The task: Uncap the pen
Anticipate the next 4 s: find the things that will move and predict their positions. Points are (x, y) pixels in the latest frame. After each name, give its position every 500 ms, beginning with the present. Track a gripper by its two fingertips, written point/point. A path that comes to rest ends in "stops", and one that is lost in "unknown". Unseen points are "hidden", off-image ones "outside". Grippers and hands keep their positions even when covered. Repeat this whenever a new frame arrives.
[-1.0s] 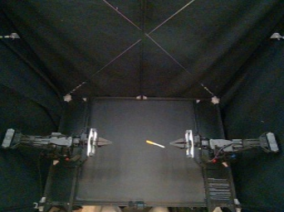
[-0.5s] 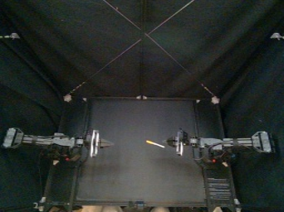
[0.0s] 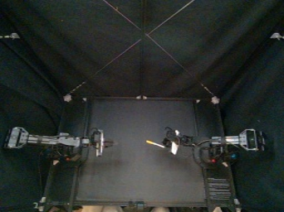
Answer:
white pen with orange cap: (155, 144) (155, 144) (155, 144) (153, 142) (147, 140) (139, 143) (137, 144) stops
robot's left gripper: (116, 143)/(116, 144) (116, 139)/(115, 148) (116, 138)/(115, 148) (116, 138)/(115, 148) (119, 135)/(119, 146) (123, 135)/(123, 146) (128, 136)/(129, 146) (131, 136)/(132, 146) (130, 138)/(131, 145)
robot's right gripper: (164, 148)/(166, 144) (164, 151)/(166, 143) (163, 152)/(165, 145) (163, 149)/(164, 146) (155, 146)/(156, 143) (147, 149)/(147, 145) (144, 150)/(144, 146) stops

